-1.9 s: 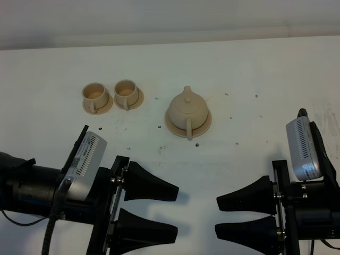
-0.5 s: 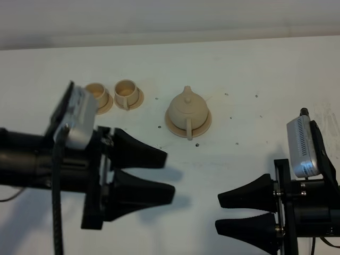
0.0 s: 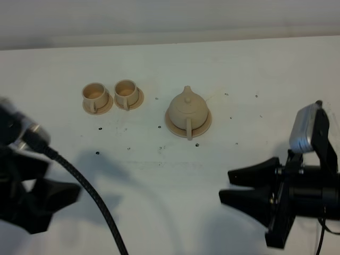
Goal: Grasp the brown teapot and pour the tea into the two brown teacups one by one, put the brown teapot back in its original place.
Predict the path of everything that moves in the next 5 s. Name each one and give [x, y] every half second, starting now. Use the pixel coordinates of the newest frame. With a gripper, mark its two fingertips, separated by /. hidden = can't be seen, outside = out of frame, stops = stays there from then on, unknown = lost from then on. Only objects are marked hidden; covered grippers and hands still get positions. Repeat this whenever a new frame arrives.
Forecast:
left gripper: [48, 168]/[79, 193] [3, 207]/[29, 221] [0, 209]/[15, 222] outside outside outside outside outside outside outside outside
right gripper: [229, 177]/[220, 197] [234, 137]/[220, 150] [234, 106]/[219, 120] [237, 92]/[220, 102] [236, 90]/[220, 100] [239, 93]/[224, 101] [249, 114]/[231, 117] [251, 129]/[230, 129] [234, 129]/[213, 127] [207, 125]/[186, 124] [199, 130]/[179, 128]

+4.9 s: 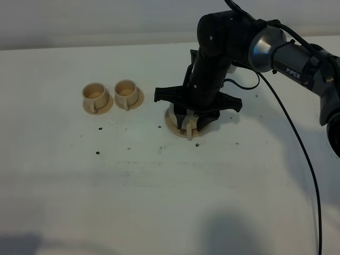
right gripper: [199, 130]/[179, 128] [200, 130]/[180, 128] [201, 130]/[182, 129] [202, 130]/[183, 129] [202, 130]/[184, 129] [202, 129]/[184, 129] [203, 129]/[184, 129] [204, 129]/[185, 130] [203, 130]/[185, 131] [199, 130]/[188, 131] [195, 124]/[189, 124]

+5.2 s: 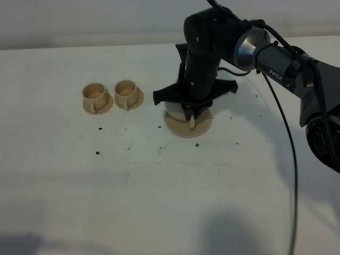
brown teapot: [184, 102] [166, 85] [135, 71] [114, 64] [110, 62] stops
right gripper: [195, 118]/[189, 120] [181, 102]/[175, 103] [155, 85]/[151, 88] [139, 74]/[135, 77] [136, 68]/[134, 72] [135, 62]/[135, 67] [135, 60]/[135, 65] [134, 58]/[135, 63] [133, 56]/[135, 61] stops

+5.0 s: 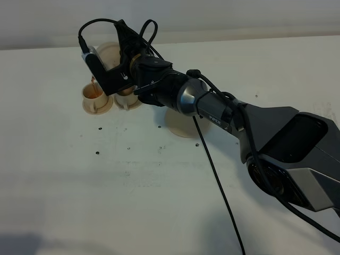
brown teapot: [112, 61] [112, 60] [112, 60] [112, 59] [112, 58] [112, 57] [111, 60] [113, 62] [112, 62] [104, 70] [98, 94]
right gripper: [133, 55]/[135, 59] [133, 54]/[135, 58] [133, 53]/[135, 57] [132, 52]/[135, 56] [131, 50]/[134, 55] [131, 50]/[133, 54] [130, 52]/[133, 57] [133, 55]/[136, 60] [134, 57]/[135, 62] [128, 69]/[128, 73] [122, 98]/[121, 102]

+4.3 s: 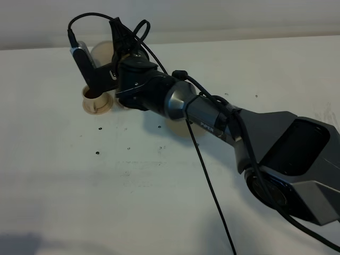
brown teapot: [107, 61] [100, 85] [94, 109] [95, 127] [107, 133] [122, 101] [132, 84] [139, 76] [141, 72] stops
right gripper: [130, 58]/[131, 63] [124, 87]/[124, 92] [118, 116]/[116, 120] [119, 140]/[115, 144] [129, 146]/[125, 148] [147, 109]/[144, 113] [156, 90]/[155, 94] [163, 78]/[163, 83] [164, 72]/[165, 77] [164, 67]/[165, 72] [165, 64]/[167, 69]

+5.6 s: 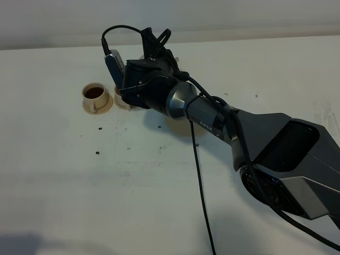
brown teapot: [144, 72] [142, 71] [141, 70] [139, 70] [140, 67] [140, 65] [139, 64] [138, 66] [139, 70] [140, 74] [137, 82]
right gripper: [167, 62]/[169, 66] [164, 58]/[166, 62] [161, 55]/[164, 59] [158, 52]/[162, 55] [158, 48]/[161, 51] [157, 45]/[161, 47] [157, 43]/[161, 46] [156, 46]/[160, 48] [159, 52]/[163, 55] [163, 62]/[165, 65] [162, 83]/[162, 88]

